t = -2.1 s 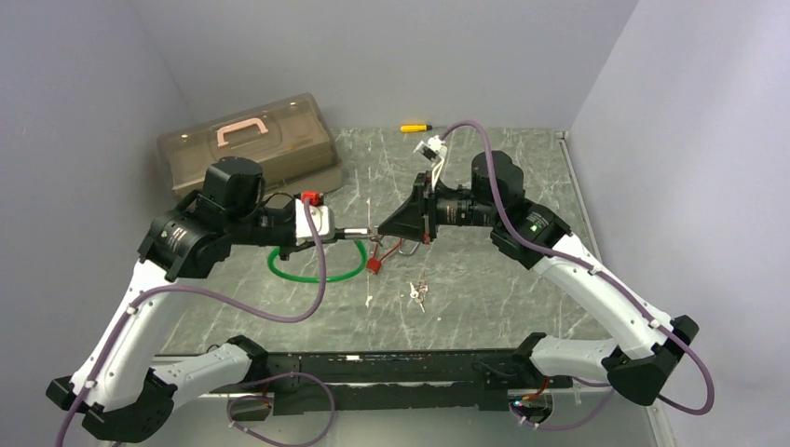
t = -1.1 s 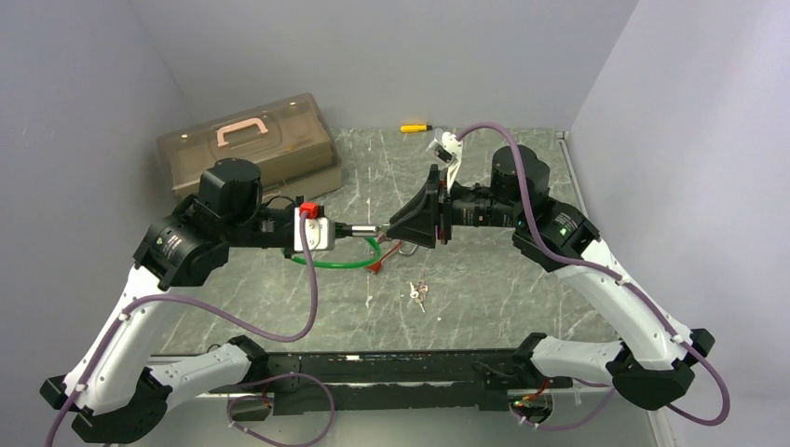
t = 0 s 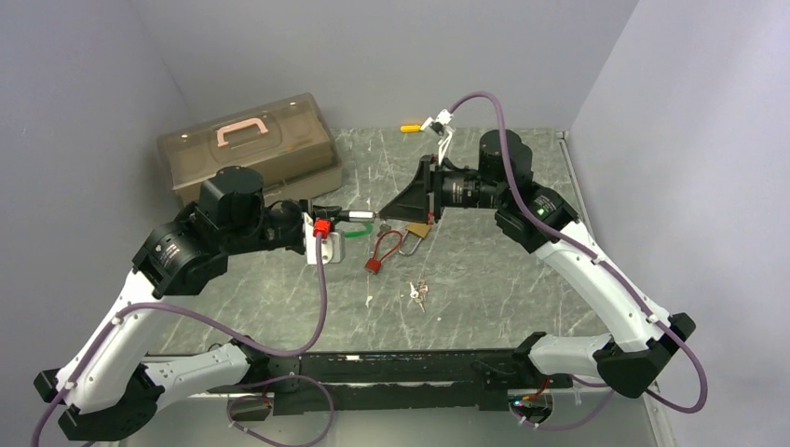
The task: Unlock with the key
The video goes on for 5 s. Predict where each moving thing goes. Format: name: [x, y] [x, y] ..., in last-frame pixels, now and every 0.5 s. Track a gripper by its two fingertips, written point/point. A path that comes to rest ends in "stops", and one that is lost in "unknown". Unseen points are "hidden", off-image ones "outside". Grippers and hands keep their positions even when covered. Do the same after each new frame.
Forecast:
green cable lock: [327, 223] [321, 213] [328, 206] [330, 209] [346, 214] [353, 217] [353, 213] [351, 207] [342, 195] [329, 233] [320, 256]
cable lock keys: [381, 221] [383, 217] [389, 215] [391, 215] [390, 195] [394, 189] [390, 179] [380, 159] [351, 128] hidden hidden
robot's left gripper: [341, 215]/[341, 216] [343, 208]/[343, 209] [347, 202]/[347, 203] [349, 205]/[349, 206] [345, 190]/[345, 191] [357, 199]/[357, 200] [350, 190]/[350, 192] [336, 169]/[336, 170] [315, 154]/[316, 155] [310, 220]/[310, 221] [303, 227]/[304, 230]
robot's right gripper: [379, 212]/[380, 212] [380, 207]/[380, 207] [377, 198]/[378, 201] [418, 160]/[421, 160] [425, 221]/[429, 187] [394, 237]/[392, 193] [391, 216]/[391, 214] [395, 217]/[396, 215] [393, 200]/[394, 198] [373, 225]/[375, 224] [354, 247]/[355, 247]

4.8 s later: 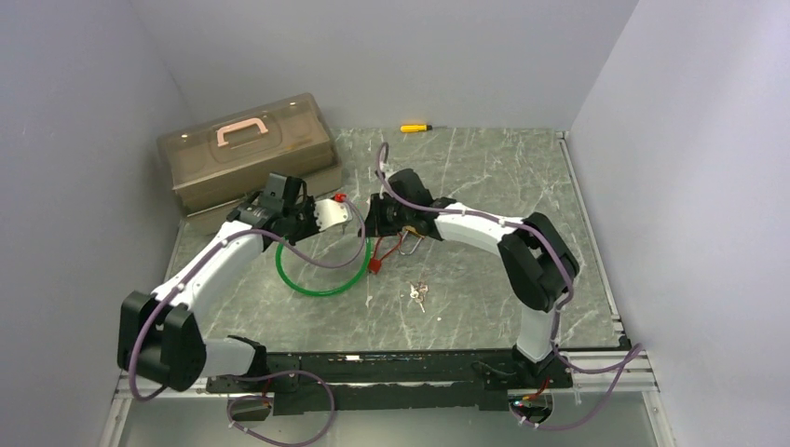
green cable lock: [323, 251] [314, 268] [312, 274] stops
small keys on a ring: [422, 289] [422, 289] [422, 289] [422, 289] [422, 289] [422, 289] [422, 289] [422, 289] [422, 289] [422, 288] [407, 267]
robot's left gripper: [308, 226]/[308, 229] [292, 222]/[300, 244] [302, 212]/[312, 240] [283, 211]/[302, 244] [281, 221]/[300, 252] [283, 223]/[302, 253] [284, 223]/[303, 254] [285, 224]/[303, 254] [284, 224]/[303, 254] [286, 225]/[304, 255] [302, 235]/[314, 269]
robot's right gripper: [361, 234]/[362, 234] [352, 252]/[356, 251] [348, 252]/[368, 248] [384, 236]/[407, 231] [420, 284]/[437, 280] [416, 287]/[426, 285] [420, 284]/[420, 284] [415, 280]/[425, 277] [420, 282]/[422, 281] [418, 275]/[419, 275] [401, 263]/[402, 263]

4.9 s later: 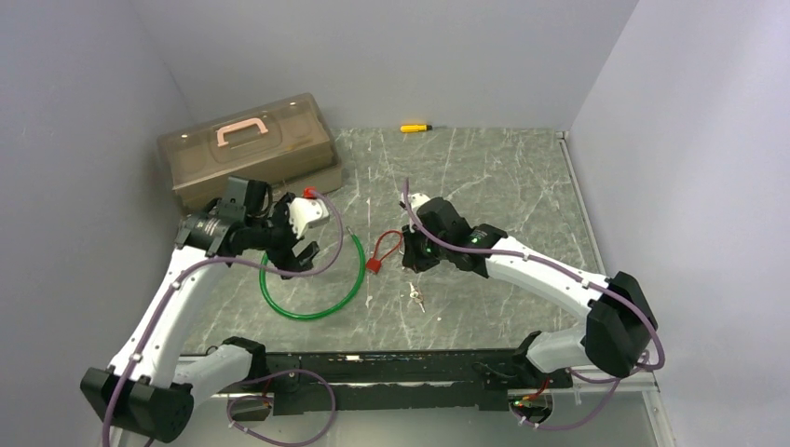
small keys on a ring: [409, 268] [391, 259] [373, 250] [358, 243] [361, 244] [365, 247] [364, 254] [360, 258] stops
robot's left gripper: [298, 233]/[312, 266] [331, 242]/[336, 284] [359, 231]/[362, 265] [363, 244]/[363, 246] [357, 248]/[357, 248] [353, 252]/[353, 252] [352, 256]/[352, 256] stops
robot's right gripper: [404, 263]/[404, 262] [375, 241]/[375, 241] [362, 236]/[362, 236] [358, 235]/[359, 235] [364, 237]/[364, 237] [370, 242]/[371, 241] [373, 239]/[386, 218] [363, 253]/[368, 233] [358, 250]/[360, 242] [357, 256]/[358, 252] [357, 255]/[357, 254]

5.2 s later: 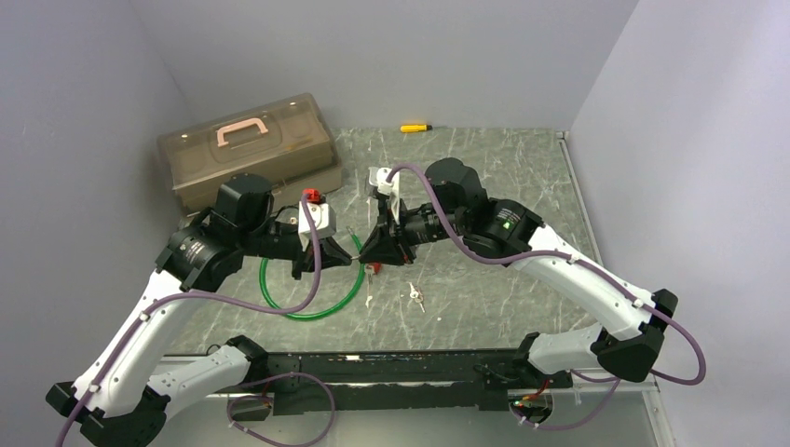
robot's left gripper: [351, 260]/[351, 260] [352, 255]/[353, 262] [350, 246]/[351, 274] [353, 262]/[353, 267] [353, 268]/[353, 269] [352, 269]/[352, 270] [357, 265]/[354, 282] [358, 265]/[358, 265] [358, 261]/[358, 261] stops

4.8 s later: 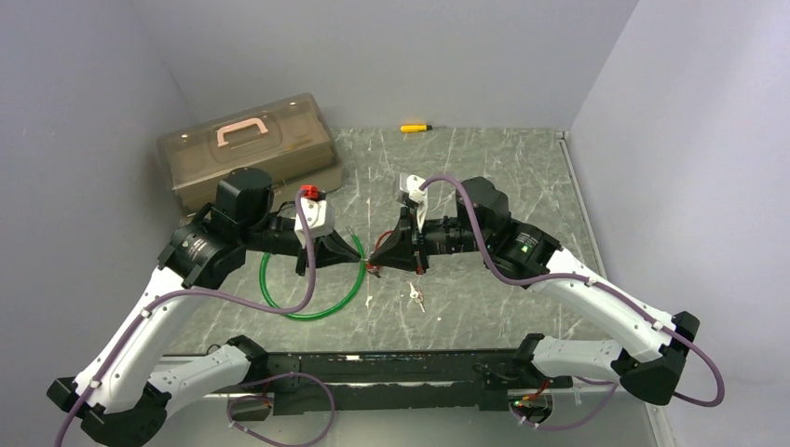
small keys on a ring: [372, 267] [380, 269] [380, 266] [388, 257] [387, 257] [389, 257] [390, 257] [392, 255] [393, 256] [395, 263] [394, 291]
robot's left gripper: [358, 257]/[358, 257] [352, 249]/[352, 266] [356, 251]/[354, 277] [356, 255]/[355, 276] [355, 255]/[353, 273] [354, 257]/[352, 271] [355, 256]/[354, 270] [355, 251]/[354, 272] [353, 249]/[352, 275] [351, 247]/[351, 273] [347, 239]/[350, 268]
robot's right gripper: [370, 259]/[371, 259] [381, 262]/[381, 261] [380, 259]/[380, 259] [391, 241]/[391, 240] [388, 251]/[388, 250] [388, 249]/[387, 249] [396, 252]/[396, 251] [395, 245]/[395, 244] [393, 244]/[393, 243] [394, 252]/[394, 251] [395, 288]/[395, 287]

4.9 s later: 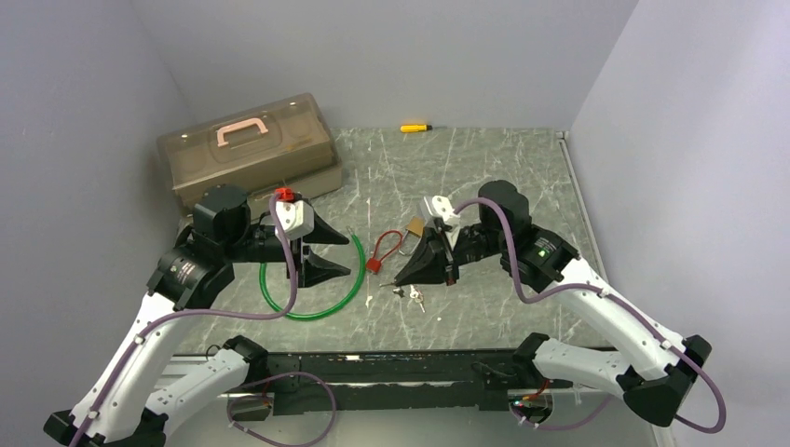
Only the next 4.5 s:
small keys on a ring: [394, 289] [396, 300] [447, 285] [469, 275] hidden hidden hidden hidden hidden hidden
robot's left gripper: [348, 241]/[350, 269] [346, 239]/[349, 269] [345, 238]/[348, 269] [344, 241]/[346, 273] [344, 239]/[348, 271] [343, 241]/[348, 271] [342, 249]/[345, 279] [341, 251]/[344, 282] stops
robot's right gripper: [395, 282]/[395, 281] [396, 294]/[396, 293] [433, 268]/[433, 268] [475, 260]/[490, 264] [432, 249]/[448, 247] [405, 287]/[416, 280] [412, 285]/[421, 279] [410, 289]/[420, 282] [412, 287]/[413, 286] [405, 272]/[405, 271]

